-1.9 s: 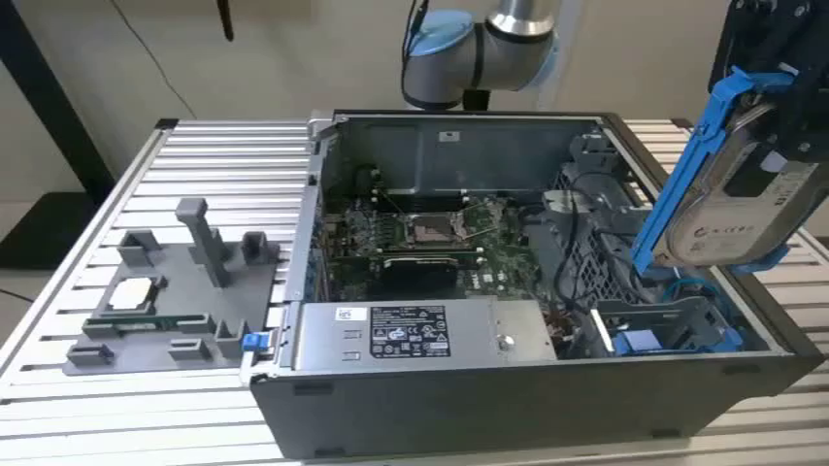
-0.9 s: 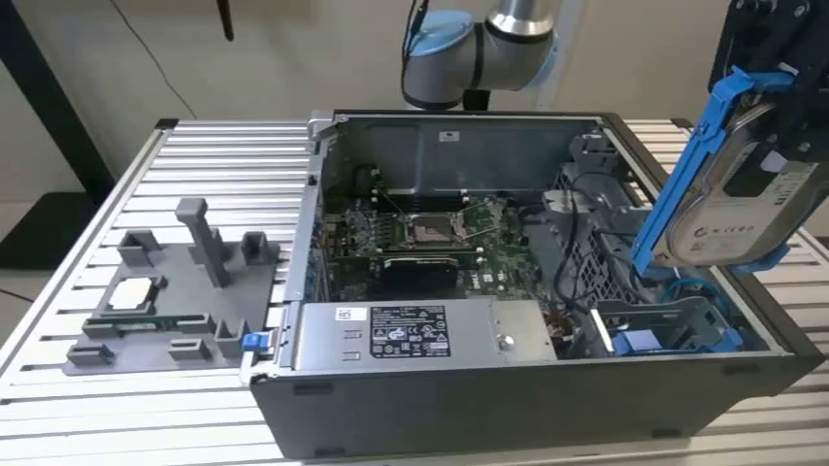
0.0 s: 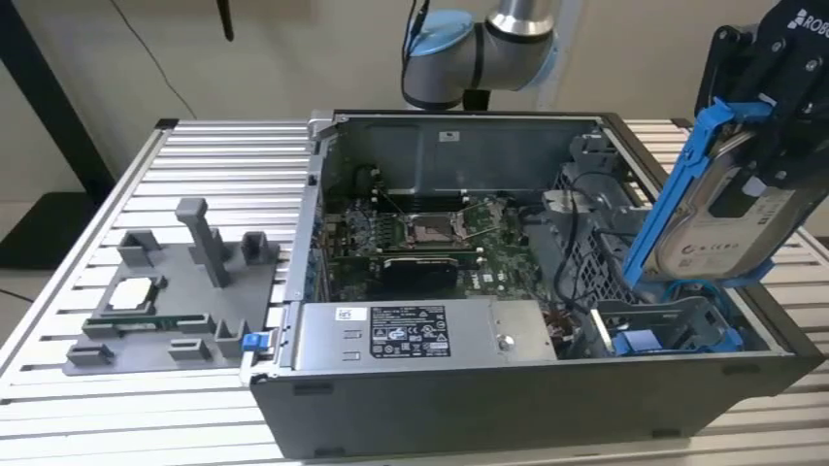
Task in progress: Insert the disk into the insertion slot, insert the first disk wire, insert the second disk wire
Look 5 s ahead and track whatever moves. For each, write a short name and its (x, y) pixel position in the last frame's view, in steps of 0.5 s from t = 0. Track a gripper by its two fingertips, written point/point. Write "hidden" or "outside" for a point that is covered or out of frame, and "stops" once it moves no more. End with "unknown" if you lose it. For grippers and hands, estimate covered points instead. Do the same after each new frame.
hard disk in blue caddy: (737, 202) (731, 211) (727, 221) (715, 235) (705, 247) (699, 255) (699, 258) (700, 260) (696, 264) (692, 268) (686, 276)
gripper: (712, 201)/(712, 201) (708, 210)/(708, 210) (706, 219)/(706, 219) (695, 231)/(695, 231) (685, 244)/(685, 244) (681, 251)/(681, 251) (685, 253)/(685, 253) (681, 256)/(681, 256) (678, 259)/(678, 259) (675, 264)/(675, 264) (670, 271)/(670, 271)

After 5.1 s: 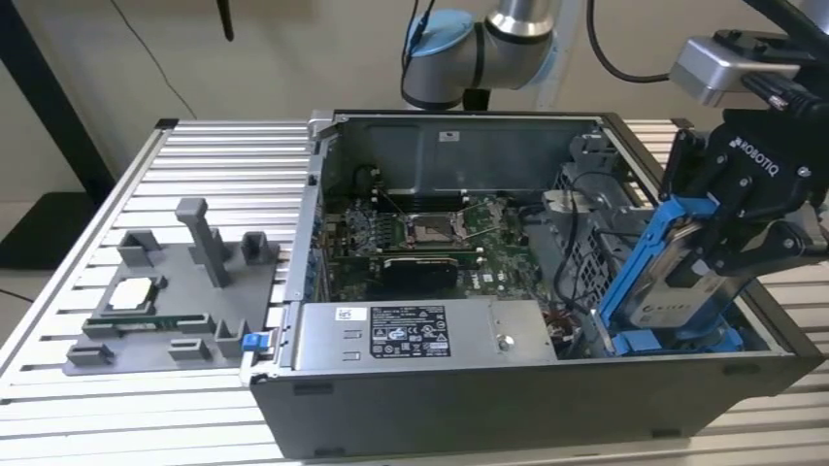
hard disk in blue caddy: (685, 277) (683, 280) (675, 291) (657, 315) (640, 338) (633, 347) stops
gripper: (669, 273)/(669, 273) (668, 275)/(668, 275) (652, 228)/(708, 307) (655, 223)/(712, 302) (660, 214)/(719, 293) (667, 203)/(729, 282) (671, 198)/(731, 278) (660, 199)/(717, 277) (654, 196)/(708, 271) (653, 195)/(707, 270) (649, 195)/(701, 268)

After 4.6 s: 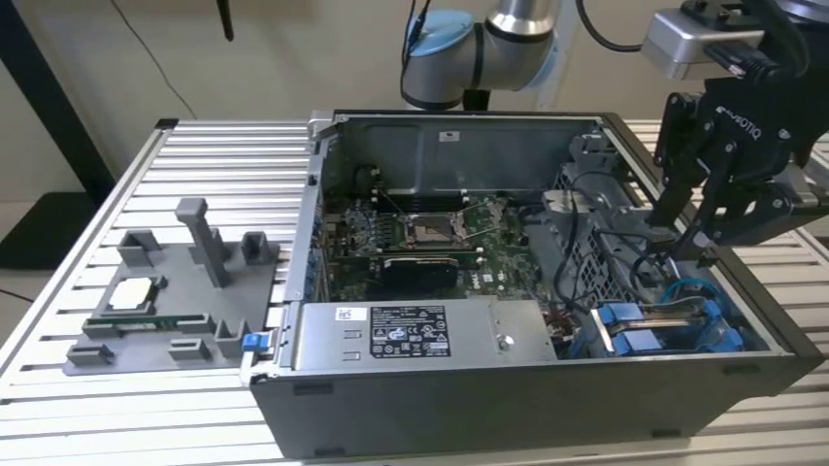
gripper: (653, 195)/(707, 270) (648, 195)/(699, 269) (644, 195)/(692, 268) (641, 198)/(688, 270) (653, 231)/(667, 251) (659, 243)/(659, 243) (661, 244)/(661, 244) stops

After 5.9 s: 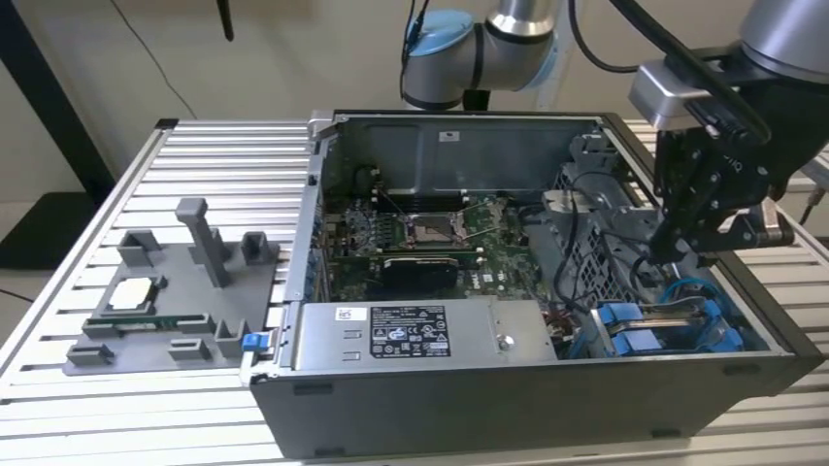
gripper: (664, 254)/(664, 254) (665, 256)/(665, 256) (665, 259)/(665, 259) (665, 261)/(665, 261) (665, 261)/(665, 261) (665, 263)/(665, 263) (665, 265)/(665, 265) (665, 267)/(665, 267) (675, 273)/(675, 273) (684, 279)/(684, 279) (688, 284)/(688, 284)

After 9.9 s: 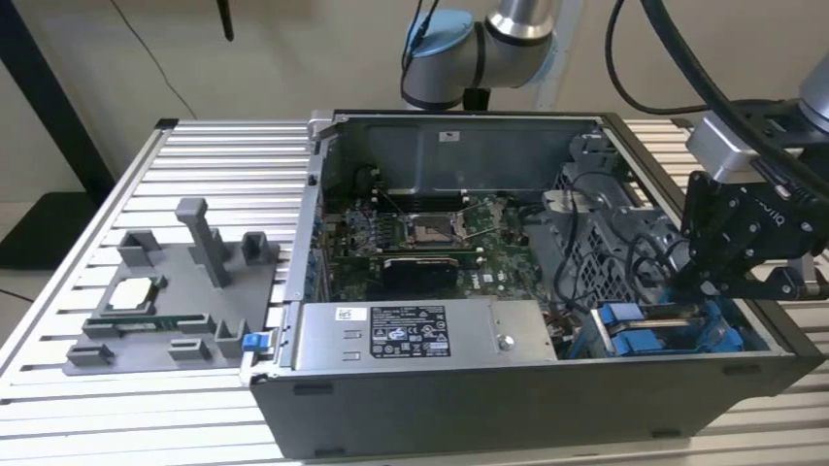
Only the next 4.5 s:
gripper: (686, 294)/(686, 294) (686, 296)/(686, 296) (687, 299)/(687, 299) (687, 300)/(687, 300) (685, 302)/(685, 302) (682, 306)/(682, 306) (676, 250)/(725, 330) (685, 235)/(737, 315) (689, 227)/(743, 308) (690, 227)/(743, 307)

